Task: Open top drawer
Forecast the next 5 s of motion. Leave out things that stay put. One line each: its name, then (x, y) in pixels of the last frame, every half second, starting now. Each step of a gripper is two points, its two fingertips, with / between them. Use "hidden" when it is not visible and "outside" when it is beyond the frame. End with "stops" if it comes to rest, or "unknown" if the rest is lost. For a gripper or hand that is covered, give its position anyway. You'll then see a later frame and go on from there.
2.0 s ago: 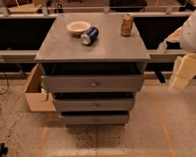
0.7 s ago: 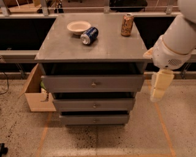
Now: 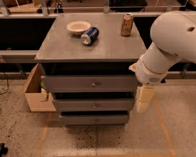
gray drawer with metal knob: (93, 74) (93, 74) (93, 74) (93, 74) (93, 74) (93, 74) (93, 74) (93, 74) (93, 74) (93, 75) (93, 81)
robot gripper with yellow fingers: (129, 68)/(140, 111) (124, 74)/(137, 114) (126, 75)/(134, 114) (127, 76)/(130, 112) (123, 73)/(126, 108) (119, 70)/(122, 103) (116, 68)/(120, 99) (115, 68)/(118, 98) (113, 71)/(115, 94) (111, 75)/(113, 89) (110, 86)/(113, 94)

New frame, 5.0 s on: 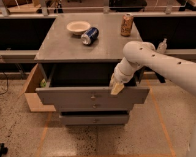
gray drawer with metal knob: (93, 81) (93, 82) (93, 82) (93, 82) (93, 82) (93, 82) (93, 82) (93, 82) (93, 82) (93, 84) (93, 87)
robot gripper with yellow fingers: (110, 86)/(113, 94) (111, 87)/(114, 92) (113, 88)/(115, 92) (115, 88)/(117, 91) (116, 87)/(118, 90) (116, 82)/(117, 85) (113, 80)/(114, 82) (110, 82)/(111, 83) (108, 85)/(110, 86) (109, 89)/(111, 91) (111, 94)/(112, 96)

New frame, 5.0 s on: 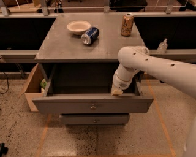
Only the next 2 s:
gray drawer with metal knob: (93, 87) (93, 93) (92, 98) (92, 100) (92, 100)
robot gripper with yellow fingers: (111, 94)/(112, 96) (112, 103)/(113, 105) (113, 113)/(114, 115) (117, 112)/(118, 114) (126, 104)/(128, 107)

